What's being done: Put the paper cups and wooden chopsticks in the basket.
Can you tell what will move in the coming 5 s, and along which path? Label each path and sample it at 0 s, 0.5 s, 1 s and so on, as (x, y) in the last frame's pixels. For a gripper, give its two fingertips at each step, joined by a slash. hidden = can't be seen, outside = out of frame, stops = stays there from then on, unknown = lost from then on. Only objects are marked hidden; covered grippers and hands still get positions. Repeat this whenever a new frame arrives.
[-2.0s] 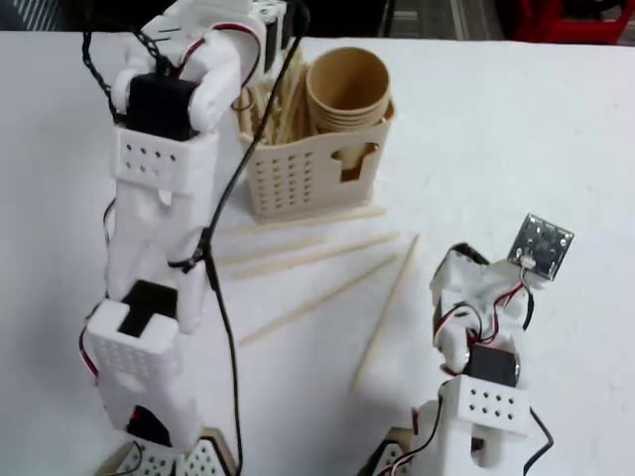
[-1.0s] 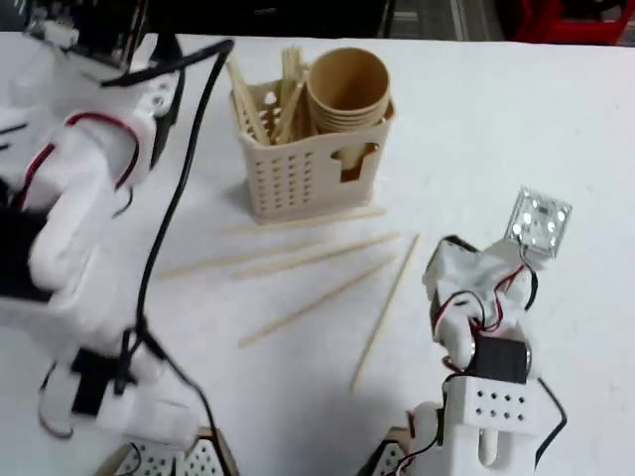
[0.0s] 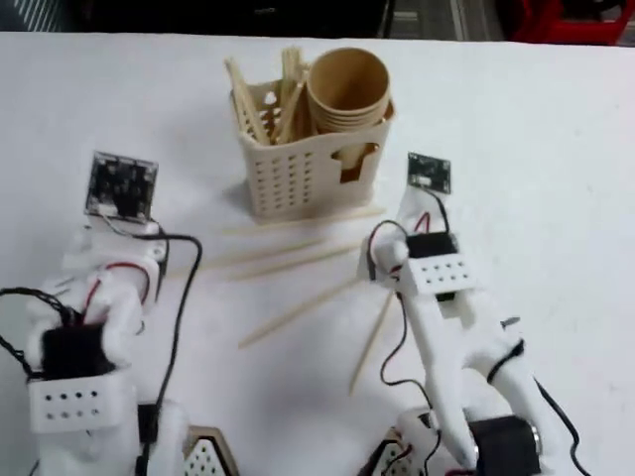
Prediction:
wooden chopstick: (317, 300) (317, 300) (333, 310) (349, 319) (362, 326) (359, 328) (361, 329) (375, 331) (382, 331) (383, 333) (375, 332)
wooden chopstick: (385, 312) (385, 312) (390, 306) (395, 299) (399, 294) (399, 294) (399, 294) (401, 295) (415, 272) (415, 269) (403, 270)
left gripper: (155, 228)/(145, 230) (173, 270)/(163, 270) (173, 272)/(163, 272) (174, 273)/(164, 273) (175, 275)/(165, 275) stops
right gripper: (375, 260)/(401, 256) (363, 262)/(393, 266) (387, 252)/(413, 257) (410, 242)/(433, 249) (422, 239)/(445, 247) (390, 267)/(425, 272) (380, 288)/(417, 291) (393, 291)/(416, 298) (409, 264)/(427, 270) (409, 266)/(426, 272) (398, 273)/(415, 276)

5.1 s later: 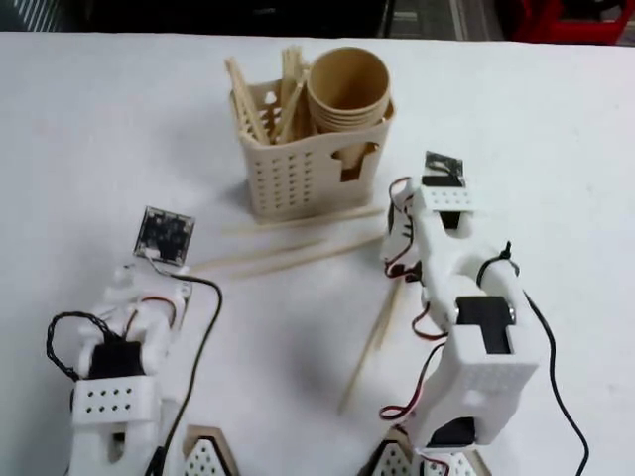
wooden chopstick: (373, 332) (385, 326) (391, 287) (389, 215) hidden (278, 80) (277, 98) (276, 116) stops
wooden chopstick: (401, 270) (411, 261) (420, 216) (425, 136) hidden hidden (282, 75) (286, 116) stops
left gripper: (178, 278)/(168, 278) (178, 278)/(168, 278) (178, 278)/(168, 278) (178, 278)/(168, 278) (178, 278)/(168, 278) (178, 278)/(168, 278) (178, 278)/(168, 278) (175, 278)/(165, 278) (161, 278)/(151, 278) (118, 279)/(108, 281) (107, 281)/(97, 283)
right gripper: (396, 274)/(413, 277) (407, 260)/(422, 264) (412, 221)/(425, 224) (396, 133)/(408, 136) (332, 34)/(344, 33) (276, 44)/(288, 42) (277, 54)/(297, 49) (308, 91)/(338, 83) (345, 183)/(366, 172) (296, 283)/(294, 255) (259, 285)/(255, 252)

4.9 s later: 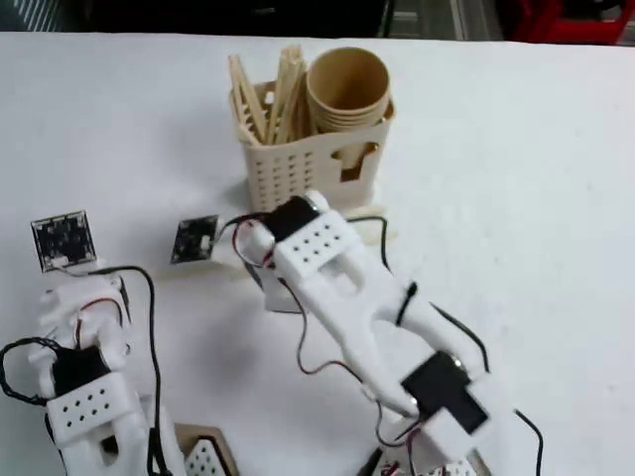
wooden chopstick: (243, 258) (243, 260) (242, 262) (242, 265) (243, 265) (243, 265) (242, 263) (234, 249) (234, 202) (243, 104) (264, 46)
wooden chopstick: (316, 256) (318, 259) (319, 262) (320, 266) (322, 269) (322, 271) (322, 274) (318, 285) (316, 292) stops
right gripper: (260, 286)/(256, 252) (255, 281)/(252, 254) (250, 276)/(249, 256) (245, 271)/(245, 258) (244, 272)/(244, 259) (241, 272)/(242, 259) (237, 274)/(239, 255) (231, 257)/(233, 243) (229, 207)/(235, 197) (235, 107)/(245, 101) (254, 43)/(268, 39)

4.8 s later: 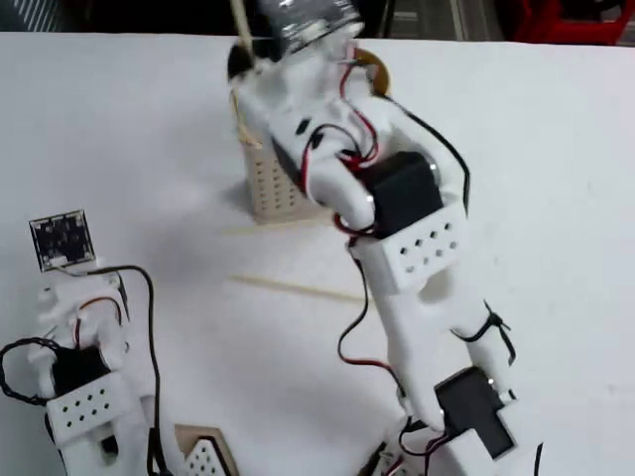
wooden chopstick: (248, 45) (287, 48) (283, 111) (282, 117) stops
wooden chopstick: (316, 292) (316, 292) (316, 292) (316, 292) (316, 292) (318, 291) (321, 289) hidden hidden (273, 75) (287, 72)
right gripper: (238, 48)/(252, 43) (277, 36)/(291, 35) (284, 65)/(310, 59) (300, 163)/(315, 146) (313, 263)/(319, 237) (316, 294)/(319, 271) (316, 294)/(319, 281) (301, 278)/(306, 268) (281, 226)/(289, 218) (265, 75)/(278, 69) (287, 57)/(298, 52)

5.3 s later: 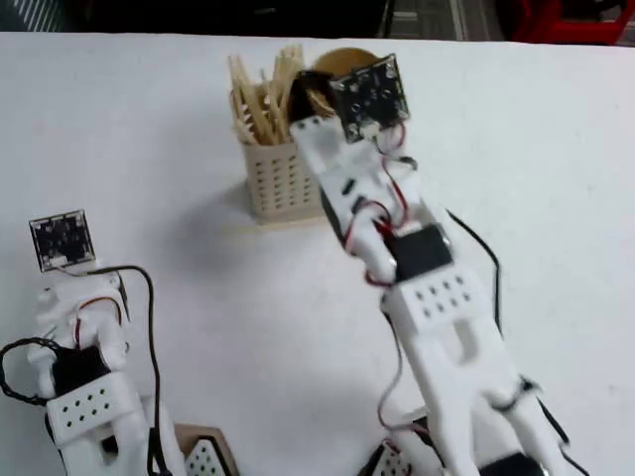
left gripper: (105, 280)/(95, 282) (109, 279)/(99, 281) (125, 254)/(115, 254) (147, 228)/(137, 222) (206, 243)/(198, 225) (228, 253)/(224, 226) (238, 254)/(236, 226) (234, 263)/(233, 236) (229, 273)/(229, 246) (228, 262)/(226, 235) (230, 248)/(226, 223)
right gripper: (297, 75)/(307, 70) (368, 197)/(377, 195) (407, 231)/(416, 227) (409, 226)/(418, 222) (408, 226)/(417, 222) (408, 227)/(417, 223) (407, 230)/(416, 226) (407, 230)/(416, 226) (407, 230)/(416, 226) (410, 230)/(419, 226) (414, 230)/(423, 226)

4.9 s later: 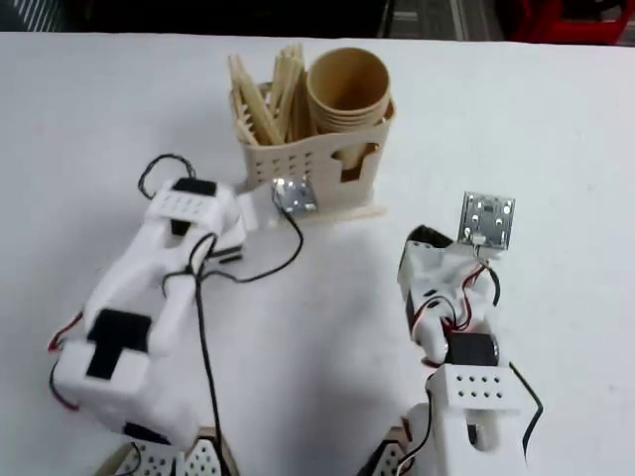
wooden chopstick: (303, 221) (304, 221) (305, 221) (305, 221) (305, 221) (306, 221) (306, 221) (306, 221) (307, 226) (312, 242) (317, 258)
left gripper: (228, 250)/(224, 224) (235, 242)/(232, 219) (239, 237)/(238, 216) (241, 237)/(240, 216) (242, 241)/(239, 218) (242, 243)/(239, 219) (242, 243)/(239, 219) (243, 245)/(240, 220) (246, 252)/(244, 227) (251, 259)/(249, 241) (255, 267)/(254, 255)

